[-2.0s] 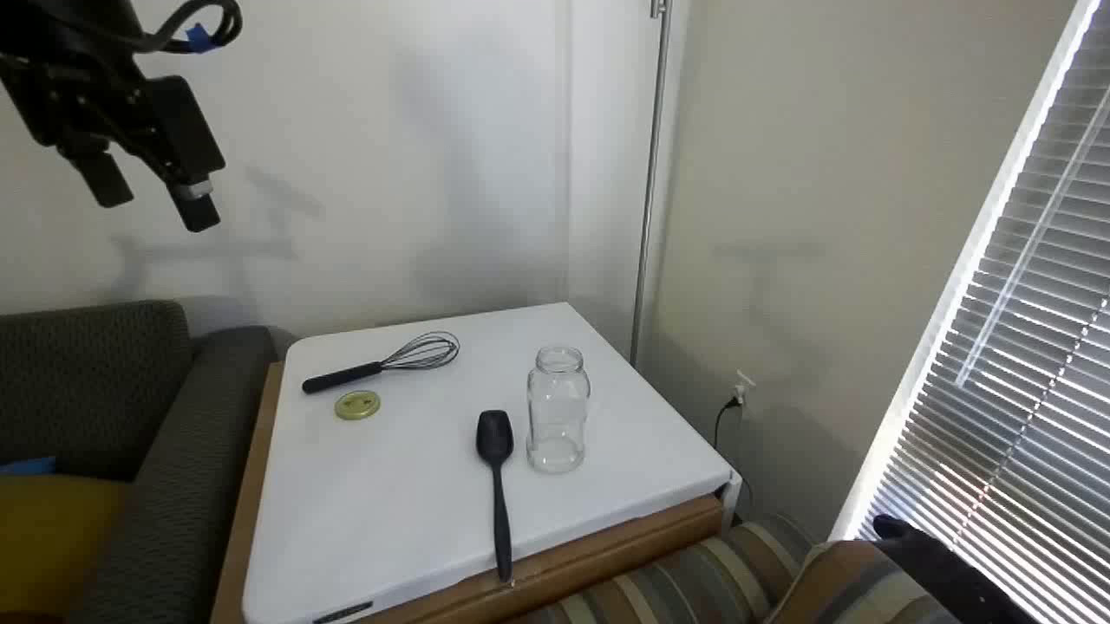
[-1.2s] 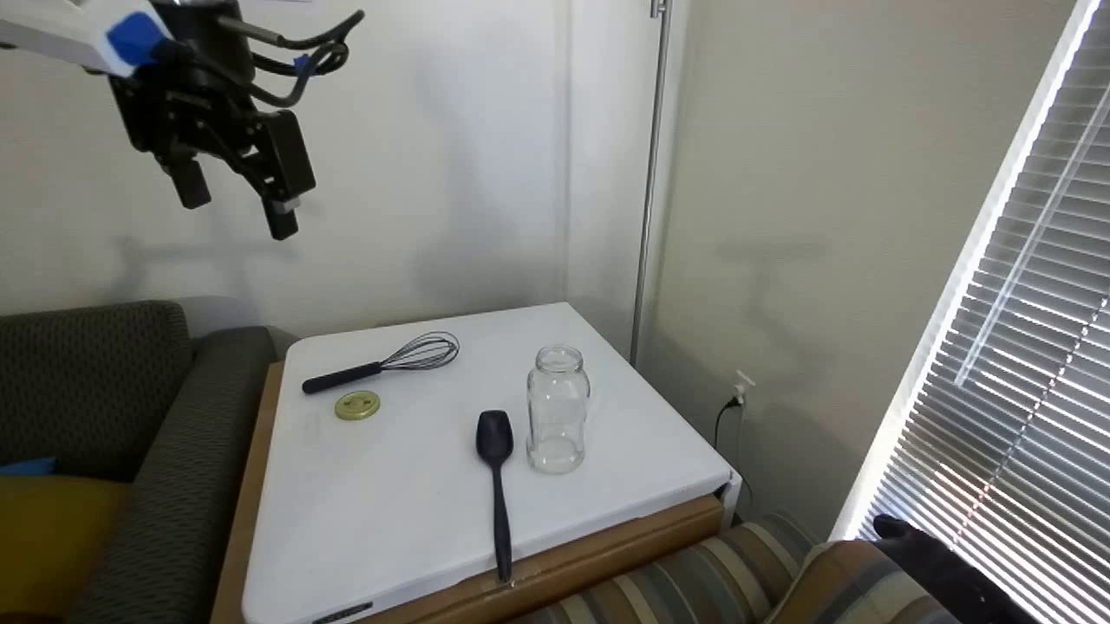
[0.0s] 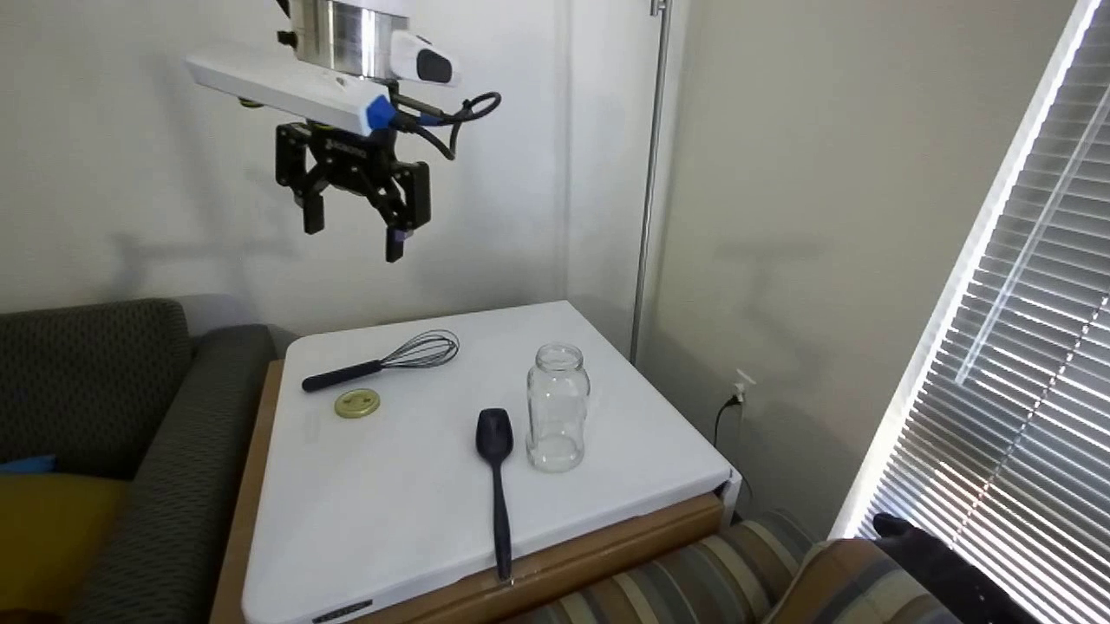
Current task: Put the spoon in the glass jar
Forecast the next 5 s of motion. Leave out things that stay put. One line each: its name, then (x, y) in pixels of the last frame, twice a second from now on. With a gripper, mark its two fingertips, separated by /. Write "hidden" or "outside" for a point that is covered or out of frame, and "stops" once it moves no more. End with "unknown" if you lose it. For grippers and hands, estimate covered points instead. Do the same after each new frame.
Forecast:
gripper: (394, 257)/(320, 234) (417, 269)/(352, 247) (390, 300)/(345, 284) (388, 357)/(361, 337) (414, 387)/(387, 368) (425, 393)/(397, 376) (451, 421)/(422, 403) stops

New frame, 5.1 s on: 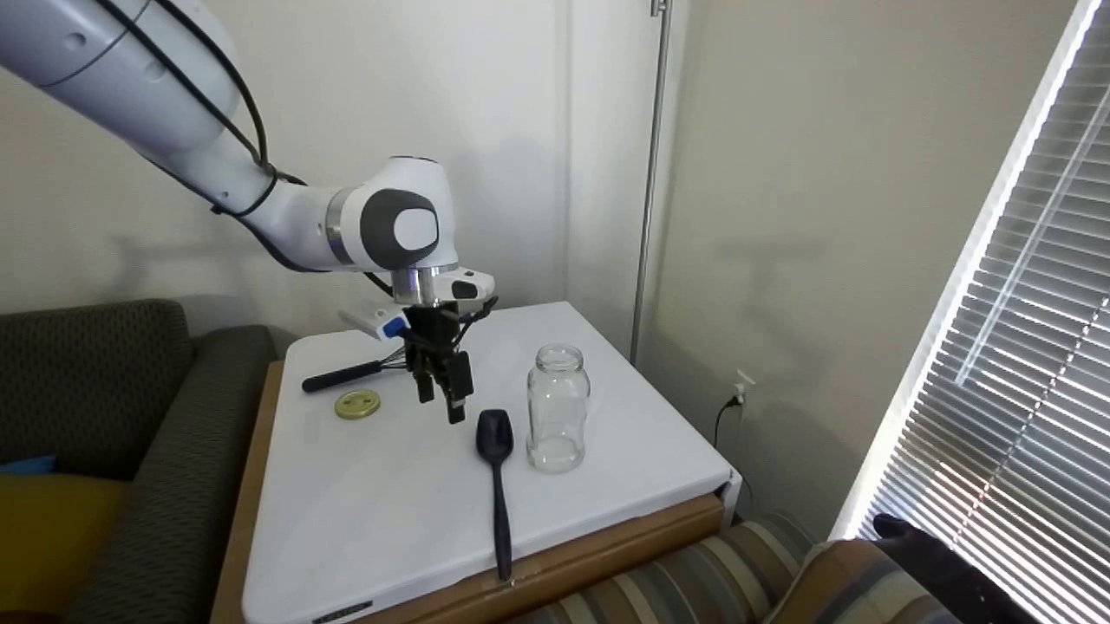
gripper: (457, 418)/(428, 401) (457, 418)/(428, 401) (456, 418)/(427, 400) (455, 418)/(426, 400) (456, 432)/(424, 415) (447, 432)/(419, 414) (434, 439)/(403, 422) (385, 452)/(340, 442) stops

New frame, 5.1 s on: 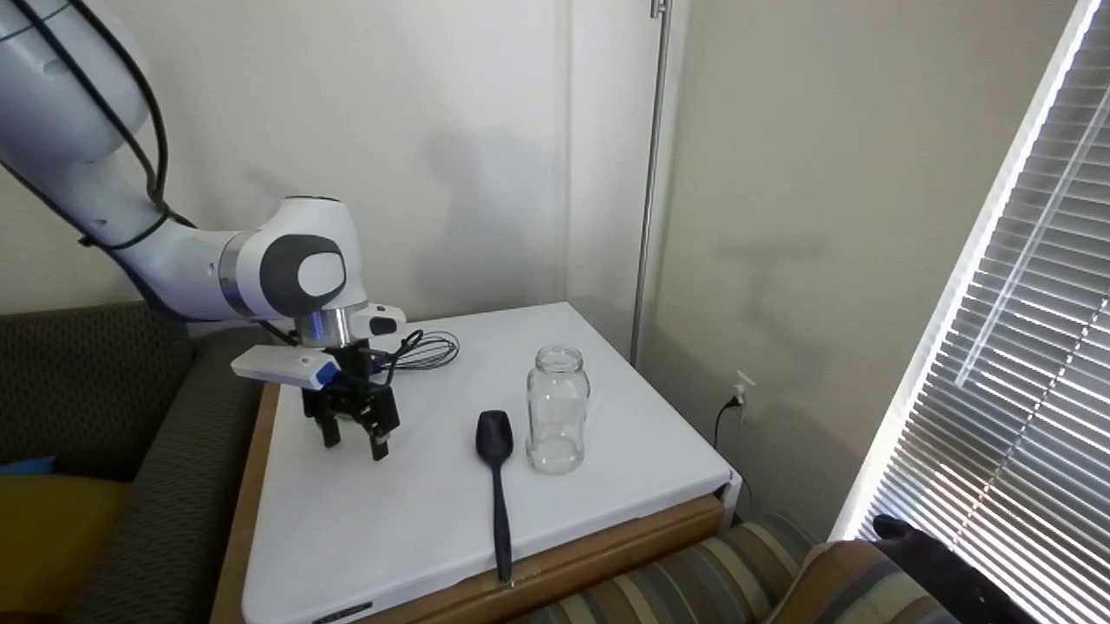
gripper: (381, 452)/(336, 442) (421, 416)/(379, 408) (460, 405)/(427, 395) (465, 401)/(433, 391) (490, 392)/(459, 386) (494, 390)/(466, 387) (485, 406)/(464, 403) (495, 405)/(481, 408) (496, 415)/(483, 419) (495, 417)/(483, 422) (486, 426)/(474, 430)

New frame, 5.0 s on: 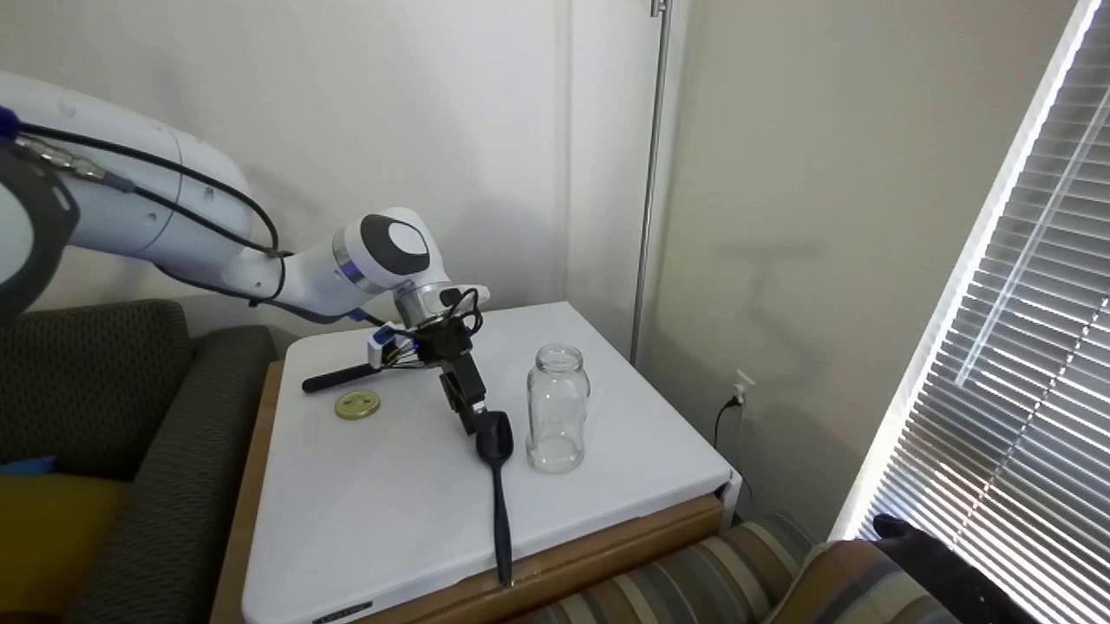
black serving spoon: (498, 489) (498, 489) (498, 489) (498, 489) (498, 489) (499, 488) (501, 487) (497, 487) (490, 485) (492, 470) (497, 444)
gripper: (486, 426)/(474, 430) (488, 429)/(475, 433) (490, 429)/(478, 432) (495, 425)/(484, 425) (498, 425)/(490, 424) (499, 429)/(495, 428) (500, 428)/(499, 428) (497, 425)/(496, 425) (491, 425)/(490, 425) (489, 411)/(488, 411) (496, 380)/(495, 381)

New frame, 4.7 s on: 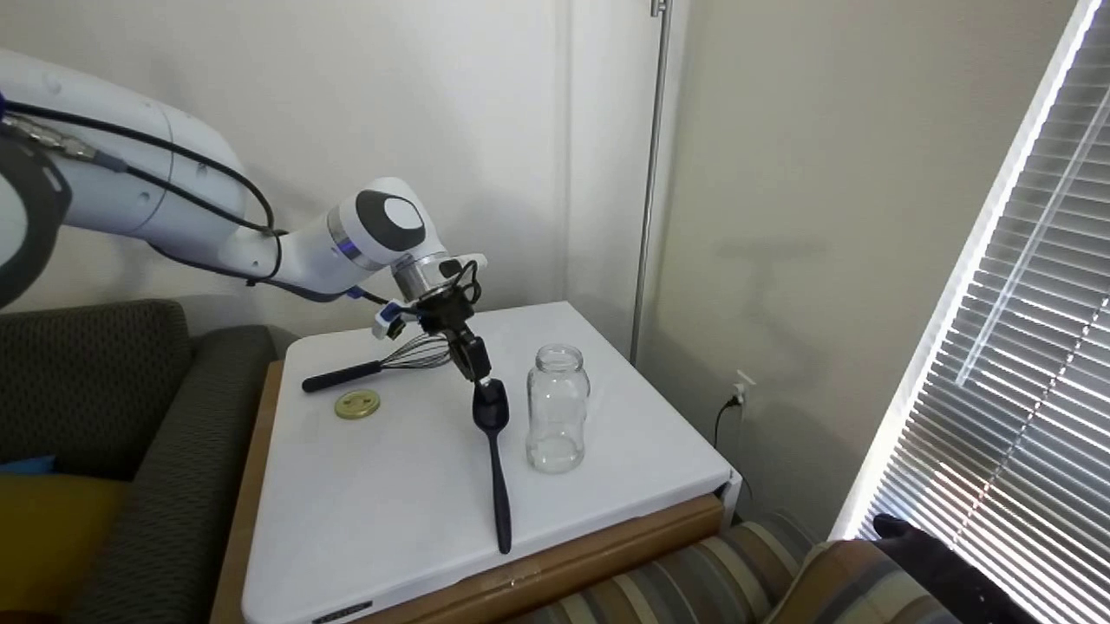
black serving spoon: (496, 459) (497, 430) (499, 402) (496, 376) (486, 343) (494, 306) (505, 271) (521, 238) (538, 206) (549, 222) (561, 256)
gripper: (492, 399)/(490, 399) (498, 364)/(496, 364) (492, 340)/(490, 341) (489, 319)/(486, 319) (476, 285)/(473, 285) (483, 246)/(479, 246) (485, 203)/(481, 202) (505, 155)/(500, 154) (532, 141)/(527, 140) (546, 153)/(542, 152) (562, 187)/(558, 185)

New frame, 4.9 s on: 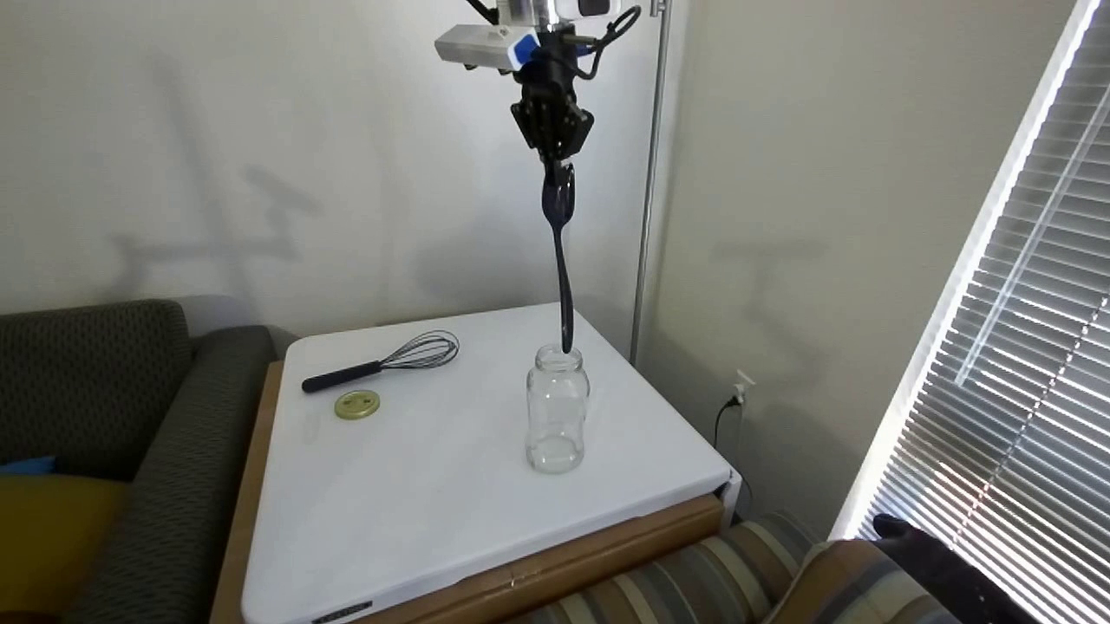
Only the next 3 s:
black serving spoon: (560, 253) (565, 273) (548, 310) (548, 352) (548, 373) stops
gripper: (560, 183)/(556, 182) (570, 207)/(565, 205) (558, 239)/(554, 236) (536, 268)/(532, 264) (516, 279)/(512, 276) (511, 272)/(496, 261) (487, 263)/(453, 246)

